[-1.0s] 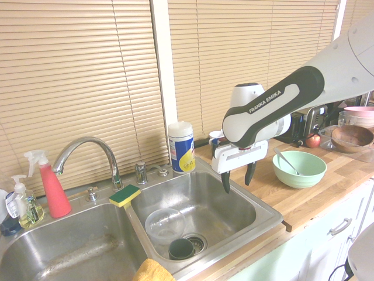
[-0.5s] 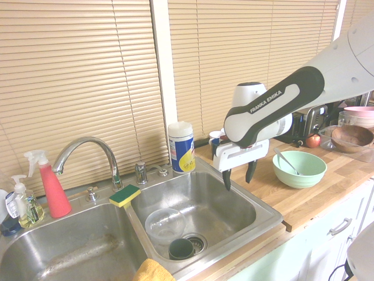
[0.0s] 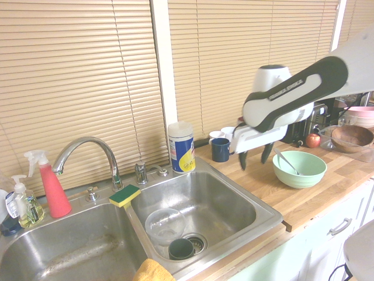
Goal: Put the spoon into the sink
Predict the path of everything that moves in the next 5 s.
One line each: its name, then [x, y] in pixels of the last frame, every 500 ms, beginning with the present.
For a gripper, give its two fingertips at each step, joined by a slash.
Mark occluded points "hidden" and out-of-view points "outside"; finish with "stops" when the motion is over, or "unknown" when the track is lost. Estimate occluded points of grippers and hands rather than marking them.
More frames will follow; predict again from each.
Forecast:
metal spoon: [289, 163] [289, 163] [289, 163] [289, 163] [289, 163] [289, 163] [289, 163] [290, 163] [294, 162] [290, 157] [272, 144]
robot gripper: [244, 170]/[262, 163] [266, 160]/[285, 155] [273, 163]/[290, 158] [279, 164]/[295, 158] [280, 165]/[295, 159] [280, 165]/[292, 160] [282, 163]/[289, 161] [284, 161]/[287, 160] [286, 157]/[289, 156] [285, 149]/[288, 148] [271, 133]/[274, 132]

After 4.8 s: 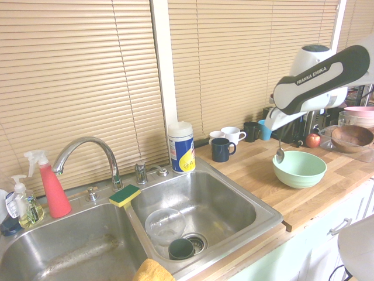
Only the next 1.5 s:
metal spoon: [280, 149] [261, 137] [234, 171] [207, 209]
robot gripper: [279, 139]/[282, 138] [258, 125]/[261, 124] [231, 162]/[234, 160] [203, 202]/[206, 200]

